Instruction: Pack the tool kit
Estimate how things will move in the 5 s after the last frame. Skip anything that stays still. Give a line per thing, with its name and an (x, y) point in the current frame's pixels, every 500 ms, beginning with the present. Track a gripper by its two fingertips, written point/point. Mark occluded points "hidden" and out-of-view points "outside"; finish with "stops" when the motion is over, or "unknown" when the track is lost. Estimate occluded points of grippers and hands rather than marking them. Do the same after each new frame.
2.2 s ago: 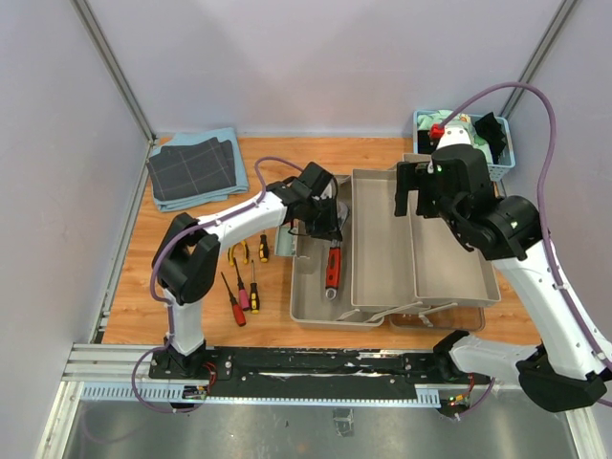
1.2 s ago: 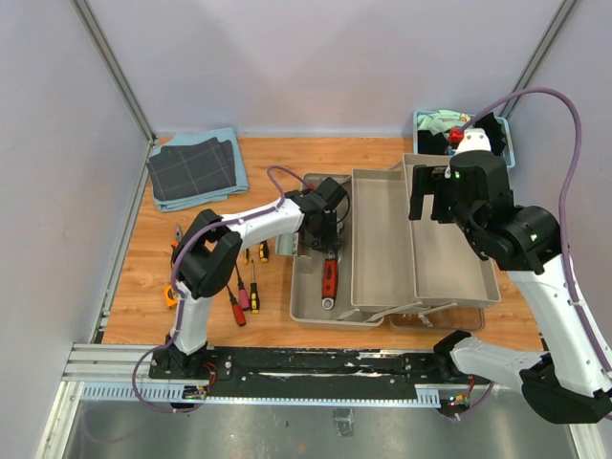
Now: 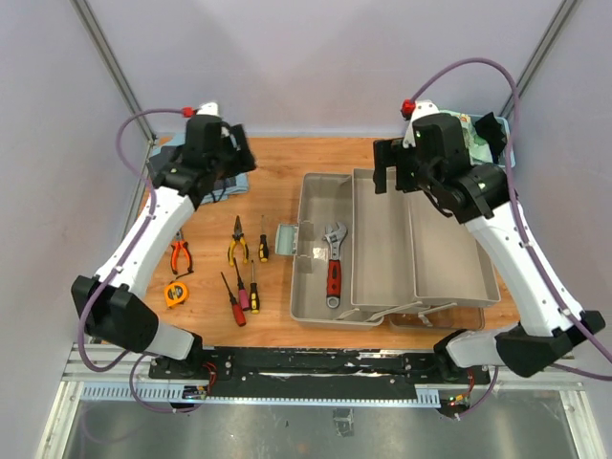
yellow-handled pliers: (238, 242) (238, 242) (238, 242) (238, 242) (238, 240) (258, 190) (312, 152) (365, 193) (375, 206) (379, 213) (382, 216)
robot's left gripper: (229, 165)/(256, 158) (213, 232)/(240, 228) (221, 244)/(241, 243) (225, 246)/(238, 246) (232, 247)/(233, 247) (236, 179)/(237, 179) (328, 168)/(328, 168) (362, 203)/(363, 203) (375, 214)/(376, 214) (372, 219)/(374, 220) (366, 209)/(384, 213)
robot's right gripper: (376, 176)/(417, 169) (335, 181)/(371, 169) (345, 184)/(382, 172) (346, 185)/(383, 172) (347, 185)/(384, 173) (372, 174)/(412, 165) (407, 175)/(451, 171) (424, 185)/(470, 183) (427, 191)/(472, 189) (433, 192)/(480, 191) (434, 193)/(481, 193)

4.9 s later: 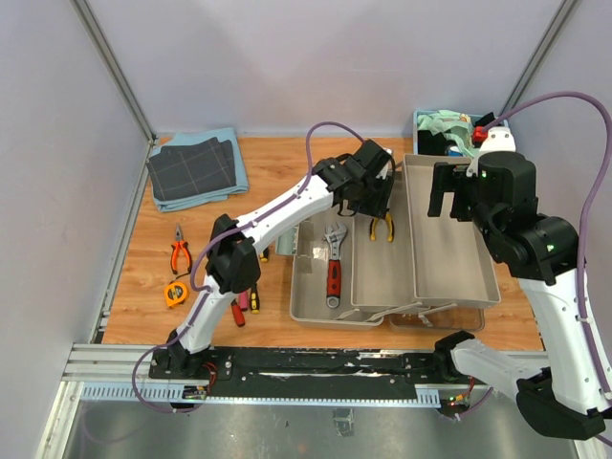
orange-handled pliers: (181, 251) hidden (181, 251) (181, 251) (181, 251) (180, 246) (197, 237) (277, 219) (354, 205) (373, 230) (383, 244)
robot's left gripper: (368, 212)/(384, 216) (262, 144)/(294, 147) (158, 235)/(192, 232) (146, 254)/(178, 252) (159, 259)/(177, 257) (170, 254)/(173, 254) (169, 232)/(170, 232) (262, 165)/(263, 166) (347, 214)/(348, 214) (370, 240)/(371, 241) (377, 251)/(378, 252)
robot's right gripper: (435, 193)/(481, 193) (419, 189)/(464, 186) (398, 181)/(439, 177) (391, 172)/(432, 167) (389, 171)/(429, 166) (391, 170)/(431, 165) (395, 176)/(435, 171) (404, 180)/(446, 177) (432, 185)/(478, 185) (442, 192)/(489, 194) (448, 193)/(496, 196)

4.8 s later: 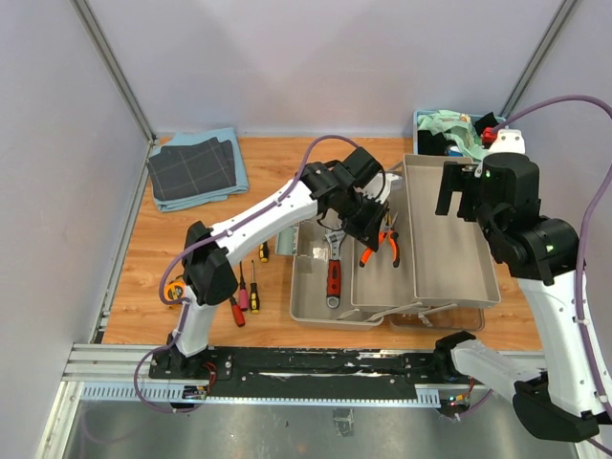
orange-handled pliers: (382, 241) (385, 248) (388, 252) (386, 254) (385, 256) stops
robot's left gripper: (375, 248)/(376, 249) (381, 256)/(382, 257) (384, 256)/(385, 257) (379, 251)/(381, 253) (376, 250)/(383, 256) (379, 256)/(381, 257) (365, 223)/(381, 237) (204, 152)/(231, 154) (175, 235)/(203, 238) (198, 226)/(223, 229) (239, 227)/(263, 226)
robot's right gripper: (445, 192)/(493, 195) (449, 195)/(497, 198) (453, 195)/(501, 198) (454, 195)/(501, 198) (450, 197)/(497, 200) (451, 198)/(498, 201) (449, 197)/(495, 200) (400, 156)/(441, 153) (323, 169)/(358, 155) (337, 177)/(372, 162) (356, 179)/(394, 165)

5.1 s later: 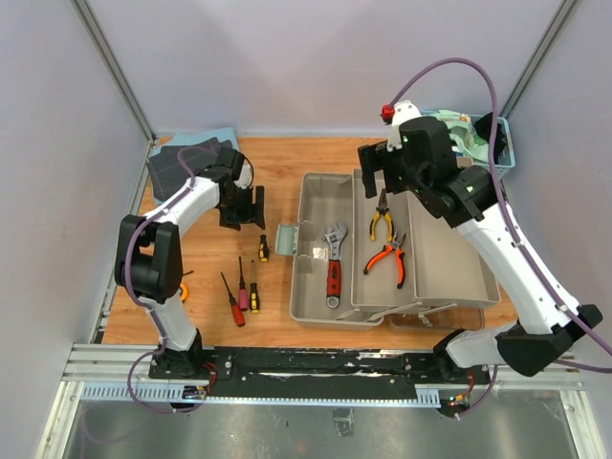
black and yellow screwdriver: (263, 241) (263, 241) (261, 241) (262, 184) (309, 160) (339, 148) (348, 147) (349, 145) (357, 144) (418, 140) (433, 201)
robot's left gripper: (241, 229)/(265, 227) (250, 239)/(272, 237) (259, 246)/(264, 245) (262, 196)/(264, 196) (315, 161)/(317, 162) (337, 156)/(340, 157) (346, 160)/(349, 160) (347, 156)/(349, 157) (339, 152)/(358, 159) (253, 148)/(276, 146) (227, 213)/(253, 211)
robot's right gripper: (364, 178)/(404, 165) (381, 182)/(423, 171) (384, 183)/(426, 173) (386, 180)/(428, 171) (359, 145)/(393, 142) (341, 139)/(368, 143) (342, 137)/(356, 141) (344, 142)/(352, 145) (349, 145)/(351, 146) (431, 131)/(433, 131) (433, 200)/(435, 201)

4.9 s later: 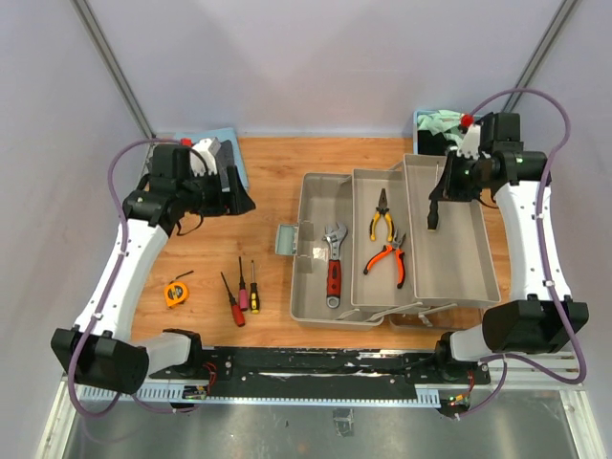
black and yellow screwdriver: (434, 200) (426, 209) (426, 216) (432, 215) stops
red-handled screwdriver: (233, 300) (233, 300) (233, 300) (233, 300) (232, 301) (222, 306) (230, 253) (250, 180) (273, 137) (289, 134) (292, 135)
robot's left gripper: (228, 206)/(254, 204) (221, 245)/(246, 239) (212, 277)/(238, 266) (207, 302)/(232, 289) (211, 311)/(233, 297) (219, 308)/(221, 307) (229, 269)/(230, 268) (237, 160)/(238, 160) (275, 130)/(276, 129) (288, 130)/(289, 130) (293, 133)/(294, 133)
robot's right gripper: (434, 197)/(436, 197) (422, 202)/(424, 202) (422, 208)/(426, 209) (417, 212)/(439, 213) (422, 196)/(451, 197) (428, 195)/(459, 196) (424, 193)/(463, 195) (403, 163)/(437, 162) (325, 161)/(348, 149) (288, 174)/(305, 157) (289, 165)/(293, 161)

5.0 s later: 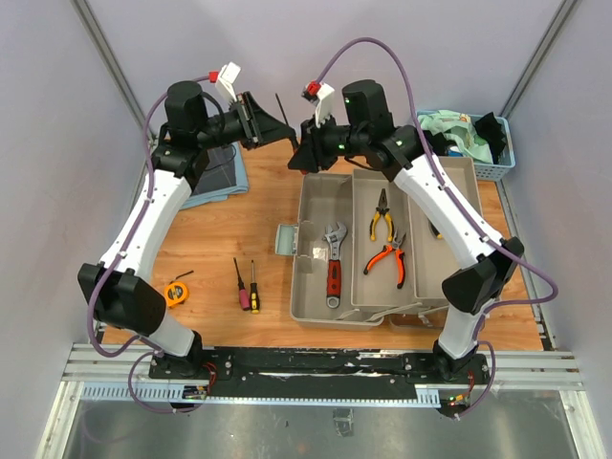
red-handled screwdriver: (292, 135) (403, 108) (449, 169) (449, 193) (444, 204) (442, 210) stops
pink-handled screwdriver: (241, 286) (241, 286) (241, 286) (241, 286) (241, 286) (241, 286) (241, 286) (241, 286) (234, 288) (246, 193) (274, 147)
robot's left gripper: (291, 133)/(295, 131) (235, 138)/(252, 126) (223, 170)/(244, 159) (215, 180)/(240, 171) (213, 187)/(239, 179) (210, 230)/(236, 219) (216, 288)/(241, 276) (221, 295)/(246, 284) (234, 290)/(235, 290) (249, 195)/(250, 195) (278, 148)/(279, 148)
robot's right gripper: (289, 164)/(294, 160) (395, 138)/(402, 136) (443, 193)/(451, 192) (444, 216)/(452, 215) (441, 223)/(456, 222) (438, 200)/(472, 197) (446, 183)/(485, 180) (449, 192)/(489, 191) (451, 191)/(491, 191) (420, 173)/(454, 172) (324, 167)/(348, 159)

